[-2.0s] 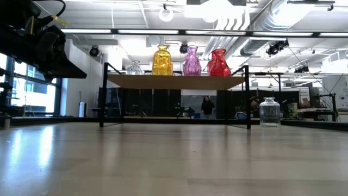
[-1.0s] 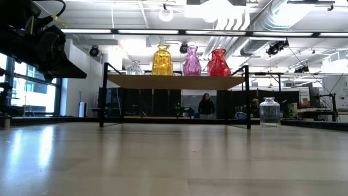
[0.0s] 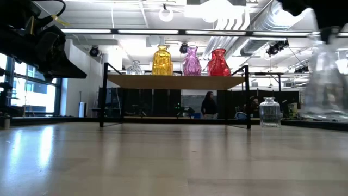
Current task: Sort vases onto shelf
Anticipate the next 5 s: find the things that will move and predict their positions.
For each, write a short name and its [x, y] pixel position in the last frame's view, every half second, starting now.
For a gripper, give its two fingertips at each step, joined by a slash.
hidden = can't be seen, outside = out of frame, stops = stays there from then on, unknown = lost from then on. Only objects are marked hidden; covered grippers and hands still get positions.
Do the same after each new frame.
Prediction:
clear tapered glass vase: [325, 81] [259, 78] [196, 72] [160, 58] [160, 58] [153, 54] [145, 49] [137, 42] [128, 35] stops
robot's left gripper: [87, 77]/[87, 77] [87, 77]/[87, 77] [87, 77]/[87, 77] [87, 77]/[87, 77] [88, 75]/[88, 75] [93, 49]/[92, 44] [99, 30]/[96, 13] [111, 19]/[105, 2] [133, 11]/outside [148, 17]/[140, 1] [152, 15]/[148, 6]
robot's right gripper: [324, 43]/[324, 43] [253, 46]/[253, 46] [204, 44]/[204, 44] [170, 32]/[170, 32] [171, 33]/[171, 33] [171, 32]/[171, 32] [169, 30]/[169, 30] [151, 9]/[152, 9] stops

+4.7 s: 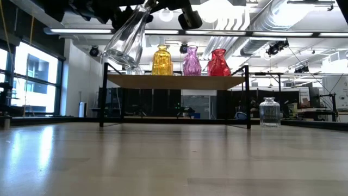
clear tapered glass vase: [128, 36] [128, 36] [128, 36] [132, 35] [136, 35] [130, 43] [128, 47] [130, 54] [131, 57] stops
robot's left gripper: [152, 17]/[145, 1] [152, 14]/[148, 5] [152, 15]/[148, 5] [153, 15]/[150, 6] [152, 21]/[152, 15] [139, 31]/[142, 27] [131, 38]/[135, 35] [132, 41]/[137, 38] [134, 46]/[138, 43] stops
robot's right gripper: [149, 9]/[149, 9] [149, 9]/[149, 9] [147, 5]/[151, 13] outside/[158, 1] outside outside outside outside outside outside outside

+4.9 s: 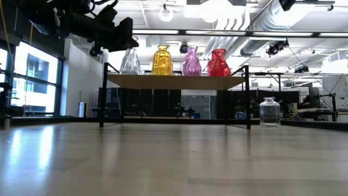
robot's left gripper: [134, 47]/[138, 45] [135, 47]/[139, 45] [138, 50]/[142, 48] [137, 50]/[141, 48] [137, 50]/[141, 48] [136, 50]/[141, 49] [136, 51]/[141, 50] [138, 52]/[142, 50] [135, 57]/[142, 54] [135, 51]/[142, 48] [136, 48]/[143, 44]
robot's right gripper: outside outside/[273, 4] [276, 15]/[271, 23] [275, 24]/[270, 32] [272, 27]/[268, 36] stops

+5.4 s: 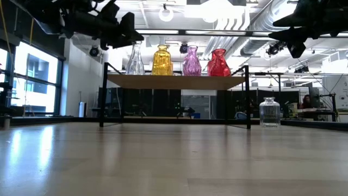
robot's left gripper: [137, 42]/[144, 38] [131, 32]/[138, 28] outside outside outside outside outside outside outside outside outside
robot's right gripper: [272, 27]/[268, 36] [272, 27]/[268, 36] [272, 27]/[268, 36] [272, 27]/[268, 36] [272, 30]/[267, 34] [270, 28]/[268, 38] [275, 23]/[275, 35] outside outside outside outside

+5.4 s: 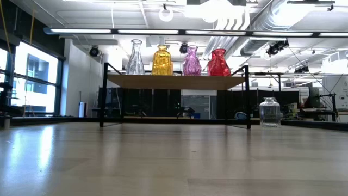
tall purple textured vase: hidden hidden hidden hidden hidden hidden [325, 11] [254, 12] [211, 16] [201, 21] [198, 24]

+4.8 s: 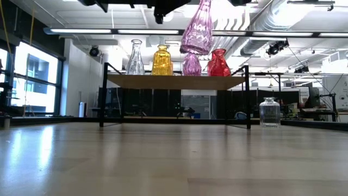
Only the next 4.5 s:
tall purple textured vase: [199, 23] [196, 24] [190, 23] [187, 23] [188, 23] [188, 25] [188, 25] [189, 27] [193, 35] [190, 44]
robot's left gripper: outside [200, 2]/outside [200, 9]/outside [201, 8]/outside [201, 7]/outside [200, 9]/[201, 2] [198, 13]/[200, 7] [193, 6]/outside [196, 20]/[200, 14] [192, 30]/[196, 26]

